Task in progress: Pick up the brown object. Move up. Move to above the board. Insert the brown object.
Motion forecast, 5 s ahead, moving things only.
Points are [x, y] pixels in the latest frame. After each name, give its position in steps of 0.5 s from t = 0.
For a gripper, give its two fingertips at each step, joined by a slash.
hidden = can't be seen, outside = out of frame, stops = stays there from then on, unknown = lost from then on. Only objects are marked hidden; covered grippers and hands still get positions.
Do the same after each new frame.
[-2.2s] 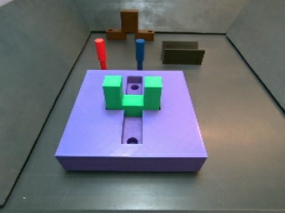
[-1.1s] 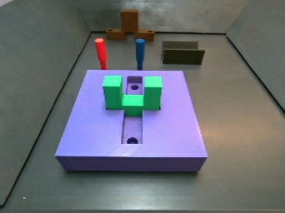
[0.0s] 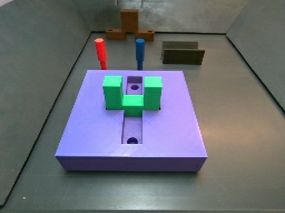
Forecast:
gripper: [141, 6]/[117, 4] [141, 6]/[117, 4] [139, 11]/[116, 8] [139, 14]/[116, 12] [139, 16]/[116, 13] [138, 21]/[116, 18] [132, 19]/[122, 18] [133, 18]/[122, 17] [135, 17]/[124, 16] [133, 15]/[123, 14] outside

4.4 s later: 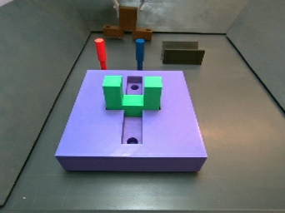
brown T-shaped block: [128, 24] hidden hidden hidden hidden hidden hidden hidden hidden [183, 0] [171, 15]
gripper: [133, 17]/[123, 17] outside outside outside outside outside outside outside outside outside outside

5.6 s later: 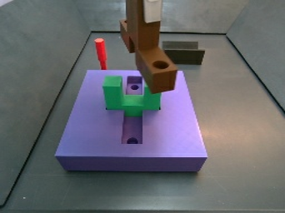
brown T-shaped block: [147, 44] [144, 55] [138, 64] [133, 72] [133, 78] [133, 83] [133, 88] [131, 91] [132, 90] [136, 90] [138, 89]
gripper: [148, 14]/[140, 6] [144, 30]/[143, 19] [141, 45]/[142, 33] [135, 54]/[138, 42] [129, 66]/[131, 54] [136, 68]/[138, 57] [135, 71]/[137, 60] [133, 75]/[135, 63] [134, 75]/[137, 63] [139, 74]/[141, 62] [143, 73]/[144, 61]

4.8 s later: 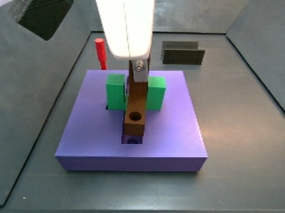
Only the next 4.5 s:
brown T-shaped block: [138, 89] [139, 89] [140, 90] [140, 91] [140, 91] [140, 91] [138, 94] [137, 98] [136, 100] [135, 102]
gripper: [141, 73]/[143, 62] [144, 73]/[145, 61] [145, 73]/[147, 61] [146, 74]/[147, 62] [146, 74]/[147, 62] [146, 74]/[147, 62] [143, 77]/[144, 65] [142, 82]/[141, 70] [141, 83]/[141, 71] [140, 87]/[141, 75]

